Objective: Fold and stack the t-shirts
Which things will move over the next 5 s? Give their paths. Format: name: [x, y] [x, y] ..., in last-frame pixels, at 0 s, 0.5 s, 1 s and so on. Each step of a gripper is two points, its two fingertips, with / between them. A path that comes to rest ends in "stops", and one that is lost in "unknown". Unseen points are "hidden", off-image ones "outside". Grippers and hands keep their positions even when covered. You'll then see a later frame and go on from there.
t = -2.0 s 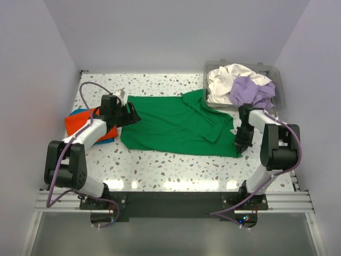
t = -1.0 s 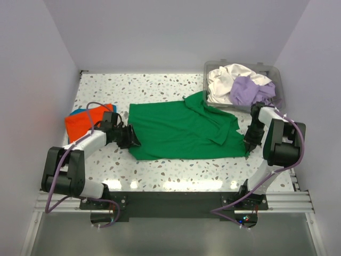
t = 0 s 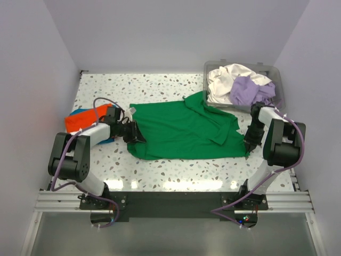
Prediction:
robot's left gripper: [144, 142]/[146, 141] [143, 146]/[150, 144] [141, 150]/[142, 149] [136, 154]/[138, 154] [136, 157]/[136, 157] [125, 158]/[132, 156] [128, 146]/[135, 143] [130, 146]/[136, 143] [134, 145]/[136, 144] [136, 145]/[136, 145] [134, 140]/[134, 140]
robot's right gripper: [248, 153]/[248, 153] [248, 153]/[248, 153] [248, 153]/[248, 153] [248, 153]/[248, 153] [248, 153]/[248, 153] [248, 153]/[248, 153] [248, 150]/[249, 151] [233, 139]/[241, 143] [220, 143]/[227, 147] [219, 144]/[220, 145] [217, 136]/[217, 136]

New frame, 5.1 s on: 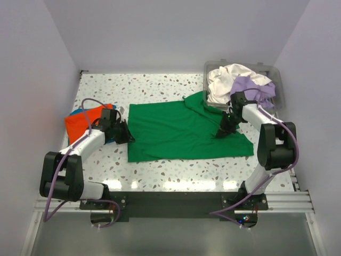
green t-shirt: [185, 131] [185, 131] [185, 131] [185, 131] [185, 131] [186, 131] [187, 132] [188, 133] [188, 141] [183, 147] [183, 147]
robot's left gripper: [134, 140]/[134, 140] [131, 141]/[132, 140] [127, 137]/[132, 135] [132, 150]/[136, 148] [132, 160]/[137, 159] [129, 161]/[133, 160] [136, 137]/[140, 135] [150, 143]/[154, 141] [146, 149]/[149, 147] [138, 157]/[142, 156] [145, 135]/[149, 133]
robot's right gripper: [216, 136]/[216, 136] [213, 130]/[213, 130] [205, 127]/[206, 127] [202, 127]/[214, 131] [208, 144]/[221, 148] [213, 141]/[226, 147] [215, 138]/[228, 142] [214, 136]/[226, 142] [215, 151]/[227, 158] [217, 163]/[229, 169] [212, 133]/[224, 139]

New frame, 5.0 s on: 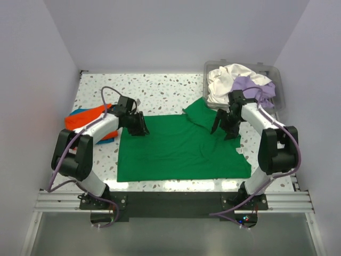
green t-shirt: [183, 147] [183, 147] [181, 151] [179, 156] stops
robot's left gripper: [145, 135]/[149, 133] [142, 140]/[145, 139] [139, 144]/[143, 143] [137, 151]/[140, 150] [136, 130]/[140, 129] [122, 122]/[126, 122] [125, 125]/[127, 124] [124, 124]/[124, 124] stops
robot's right gripper: [212, 133]/[224, 139] [210, 136]/[222, 141] [211, 141]/[223, 146] [213, 150]/[225, 155] [209, 121]/[221, 126] [196, 115]/[208, 119] [195, 116]/[207, 120] [194, 114]/[205, 116] [188, 113]/[196, 114] [190, 113]/[197, 114] [192, 112]/[193, 112]

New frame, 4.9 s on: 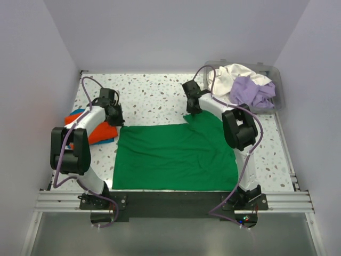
green t-shirt: [178, 156] [178, 156] [178, 155] [180, 147] [181, 147] [182, 154] [182, 157] stops
robot's left gripper: [123, 125]/[123, 125] [123, 124]/[123, 124] [124, 120]/[124, 120] [128, 109]/[128, 109] [127, 111]/[127, 111] [124, 122]/[124, 122] [121, 135]/[121, 135] [115, 136]/[124, 133] [122, 135]/[130, 132] [124, 139]/[133, 136] [128, 138]/[132, 137]
robot's right gripper: [192, 112]/[193, 112] [195, 113]/[195, 113] [205, 106]/[205, 106] [215, 97]/[215, 97] [224, 107]/[224, 107] [228, 135]/[228, 135] [228, 154]/[228, 154] [221, 159]/[232, 161] [215, 145]/[226, 147] [228, 136]/[238, 140] [231, 133]/[240, 137]

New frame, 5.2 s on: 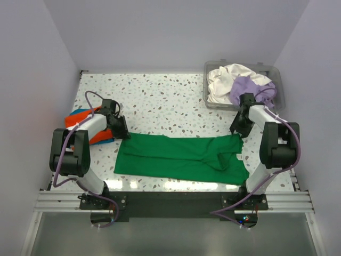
green t-shirt: [182, 158] [182, 158] [184, 150] [185, 147] stops
robot's left gripper: [129, 138]/[131, 137] [128, 138]/[128, 138] [128, 129]/[128, 129] [125, 121]/[133, 119] [141, 120]/[149, 119] [148, 135]/[155, 134] [150, 131]/[156, 130] stops
robot's right gripper: [233, 134]/[240, 137] [239, 135]/[239, 135] [245, 125]/[245, 125] [241, 120]/[250, 126] [215, 138]/[225, 141] [219, 146]/[221, 147] [226, 149]/[226, 149] [231, 163]/[232, 164] [217, 156]/[224, 159] [196, 152]/[201, 152] [201, 157]/[205, 157]

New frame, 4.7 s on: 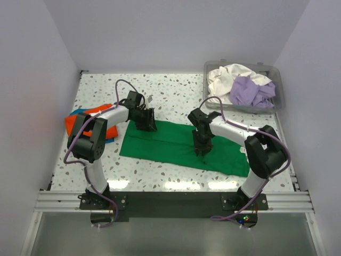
robot's left gripper: [150, 130]/[157, 130] [150, 130]/[157, 129] [150, 130]/[157, 129] [150, 130]/[157, 129] [150, 130]/[156, 129] [143, 128]/[150, 127] [140, 127]/[147, 126] [140, 127]/[147, 126] [148, 123]/[155, 123] [180, 139]/[186, 141] [198, 162]/[204, 165]
robot's right gripper: [197, 155]/[202, 155] [202, 158]/[206, 158] [205, 160]/[205, 160] [199, 159]/[200, 159] [193, 153]/[202, 154] [233, 130]/[242, 134] [240, 132]/[247, 135] [243, 137]/[247, 138] [245, 140]/[245, 140] [244, 136]/[244, 136] [236, 133]/[247, 139]

